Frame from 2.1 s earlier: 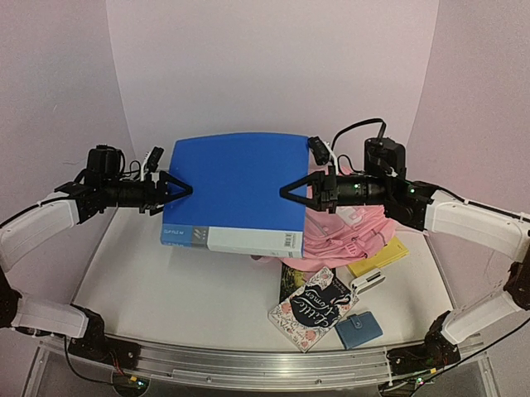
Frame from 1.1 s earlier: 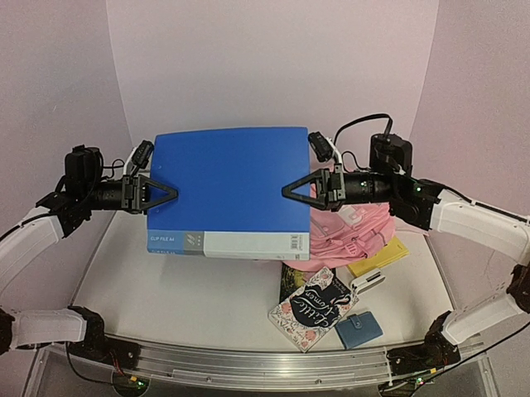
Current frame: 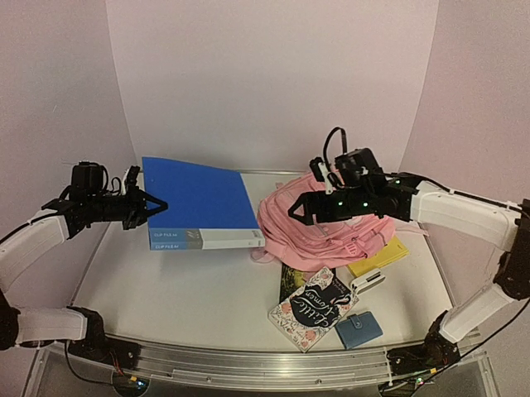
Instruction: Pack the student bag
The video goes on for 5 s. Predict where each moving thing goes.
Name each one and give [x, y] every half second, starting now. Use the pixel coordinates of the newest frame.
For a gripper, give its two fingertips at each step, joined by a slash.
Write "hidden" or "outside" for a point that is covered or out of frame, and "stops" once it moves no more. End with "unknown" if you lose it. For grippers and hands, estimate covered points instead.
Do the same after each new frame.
blue clip file folder: [200, 207] [184, 208] [188, 210] [195, 210] [208, 216] [231, 214] [257, 213] [279, 213] [272, 220] stops
pink backpack: [325, 220] [324, 220] [323, 219] [310, 218] [295, 217] [288, 216] [285, 215] [283, 214] [279, 214] stops
left gripper: [168, 205]/[167, 208] [158, 207]/[156, 210] [158, 208]/[157, 211] [162, 207]/[161, 210] [174, 213]/[173, 216] [198, 210]/[196, 214] [225, 208]/[224, 212] [246, 205]/[244, 210] [231, 193]/[214, 207] [211, 221]/[195, 232] [208, 231]/[204, 233]
right gripper: [288, 213]/[309, 224] [282, 220]/[292, 238] [286, 225]/[292, 235] [284, 200]/[287, 204] [273, 188]/[276, 192] [266, 183]/[269, 187] [263, 183]/[266, 187] [261, 182]/[264, 186] [259, 182]/[263, 186] stops

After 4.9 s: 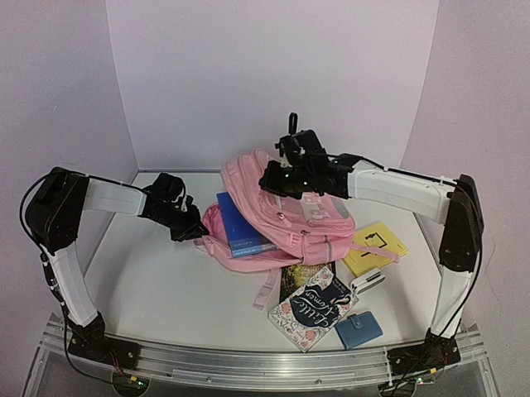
blue clip file folder: [272, 220] [254, 220] [230, 226] [228, 228] hidden [228, 228] hidden hidden [228, 228] stops
pink backpack: [279, 214] [261, 217] [233, 222] [229, 222] stops
floral Little Women book: [314, 309] [314, 309] [314, 309] [314, 309] [314, 309] [314, 309] [306, 308] [305, 305] [296, 276] [276, 269] [272, 279]
left gripper: [209, 232]/[205, 234] [191, 229]/[189, 232] [168, 228]/[160, 235] [192, 233]/[171, 246] [244, 269]/[227, 273] [273, 289]/[254, 290] [275, 307]/[266, 310] [274, 307]/[266, 309] [270, 251]/[247, 254] [258, 224]/[234, 229] [257, 232]/[242, 235]
right gripper: [258, 183]/[262, 187] [239, 189]/[244, 196] [235, 197]/[247, 209] [303, 240]/[316, 249] [338, 286]/[352, 292] [333, 296]/[348, 300] [329, 292]/[340, 300] [333, 281]/[338, 286] [324, 246]/[329, 250] [293, 229]/[298, 231] [279, 235]/[284, 237]

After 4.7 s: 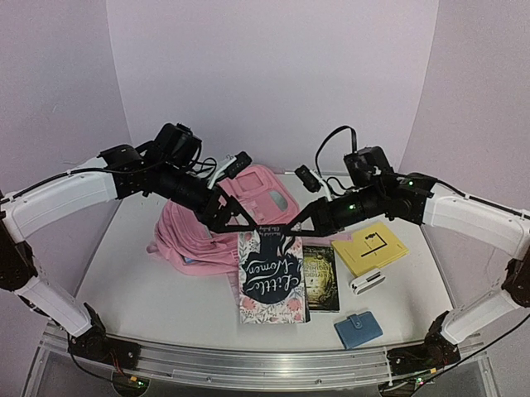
floral Little Women book: [272, 275] [272, 283] [271, 287] [269, 285] [268, 285] [258, 273] [249, 245] [248, 197] [248, 193] [255, 201] [248, 207]
left gripper: [257, 227]/[235, 230] [258, 235]/[246, 238] [259, 241]/[254, 243] [260, 243]/[255, 245] [258, 245]/[253, 246] [245, 238]/[240, 240] [229, 216]/[226, 221] [220, 175]/[217, 180] [218, 171]/[216, 176] [208, 166]/[192, 178] [213, 180]/[194, 193]
right gripper: [282, 232]/[287, 233] [278, 238]/[283, 239] [275, 241]/[280, 242] [273, 239]/[278, 241] [271, 238]/[276, 240] [272, 224]/[289, 233] [276, 209]/[305, 225] [283, 200]/[307, 219] [276, 197]/[284, 206] [280, 201]/[284, 207] [276, 206]/[279, 211]

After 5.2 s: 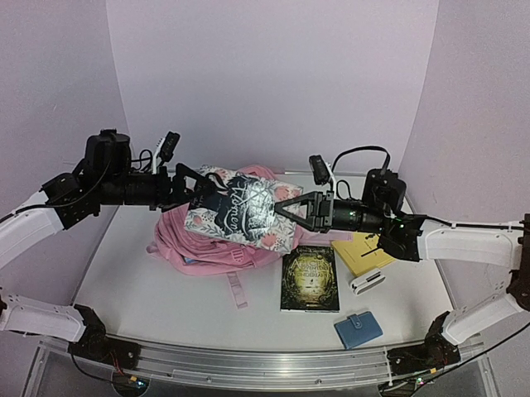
blue clip file folder: [228, 228] [228, 228] [228, 228] [228, 228] [228, 228] hidden hidden [232, 219] [237, 223] hidden hidden
pink backpack: [229, 222] [229, 222] [229, 222] [229, 222] [229, 222] [229, 222] [232, 218] [236, 216] [243, 216] stops
floral Little Women book: [243, 208] [243, 209] [241, 209] [197, 192] [152, 193] [146, 200] [140, 204] [128, 211] [149, 232] [149, 238] [145, 238]
left gripper: [217, 187]/[199, 198] [216, 189]/[208, 197] [215, 191]/[212, 196] [174, 179]/[171, 185] [133, 184]/[130, 190] [129, 191]/[126, 197] [123, 195]/[120, 201] [110, 204]/[108, 210] [130, 224]/[128, 230] [130, 229]/[127, 235] [126, 229]/[124, 235]
right gripper: [273, 207]/[277, 212] [274, 206]/[278, 211] [273, 205]/[276, 210] [245, 203]/[275, 225] [194, 242]/[212, 261] [182, 257]/[202, 277] [178, 261]/[189, 268] [202, 236]/[206, 242] [214, 248]/[218, 256] [205, 245]/[214, 261] [198, 235]/[211, 256]

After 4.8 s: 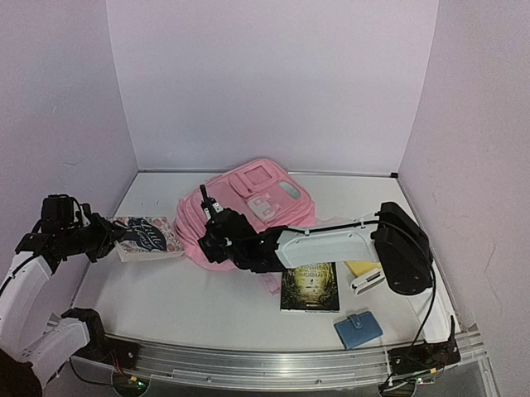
blue clip file folder: hidden hidden [239, 221] [233, 220] [230, 225] [229, 227] [229, 227] [230, 231] [231, 237] [229, 240] [225, 242]
pink backpack: [244, 216] [244, 215] [244, 215] [243, 215] [239, 221] [236, 223] [236, 223] [236, 227] [236, 232] [233, 234] [229, 235]
floral Little Women book: [146, 238] [145, 238] [143, 237] [150, 231] [176, 218] [216, 213] [227, 216] hidden hidden hidden hidden
left gripper: [127, 229]/[124, 235] [125, 229]/[123, 235] [124, 228]/[121, 234] [128, 223]/[125, 229] [152, 212]/[150, 217] [191, 209]/[188, 215] [195, 208]/[187, 221] [186, 217]/[175, 232] [175, 231]/[161, 245] [174, 229]/[157, 244] [179, 220]/[159, 236]
right gripper: [199, 241]/[211, 261] [198, 229]/[210, 249] [197, 217]/[209, 237] [217, 206]/[219, 211] [217, 208]/[219, 213] [213, 206]/[217, 213] [214, 210]/[217, 217] [233, 213]/[238, 221] [261, 214]/[268, 224] [264, 209]/[273, 220] [254, 199]/[264, 212]

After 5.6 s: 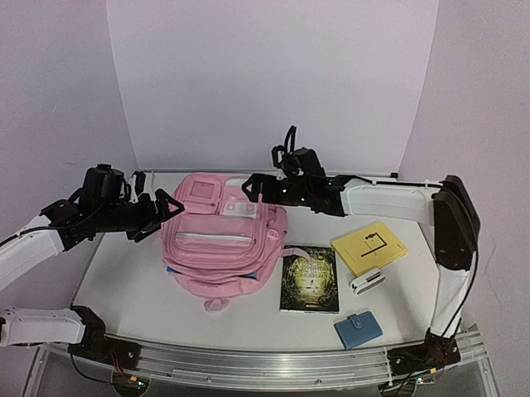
blue clip file folder: [219, 244] [219, 244] [225, 240] [230, 237] [231, 237] [230, 237] [230, 237] [229, 234] hidden hidden hidden
left gripper: [185, 208]/[161, 227] [178, 234]/[157, 250] [190, 250]/[176, 260] [208, 242]/[192, 251] [202, 229]/[185, 242] [175, 220]/[161, 235] [173, 220]/[167, 226] [174, 229]/[171, 232] [172, 235]/[170, 237] [170, 234]/[167, 237] [167, 233]/[165, 237]
right gripper: [242, 187]/[254, 202] [246, 226]/[261, 238] [250, 240]/[262, 250] [252, 223]/[262, 233] [254, 224]/[265, 235] [257, 245]/[270, 256] [254, 253]/[265, 263] [262, 233]/[268, 243] [248, 233]/[254, 244] [210, 258]/[221, 272] [178, 280]/[193, 296]

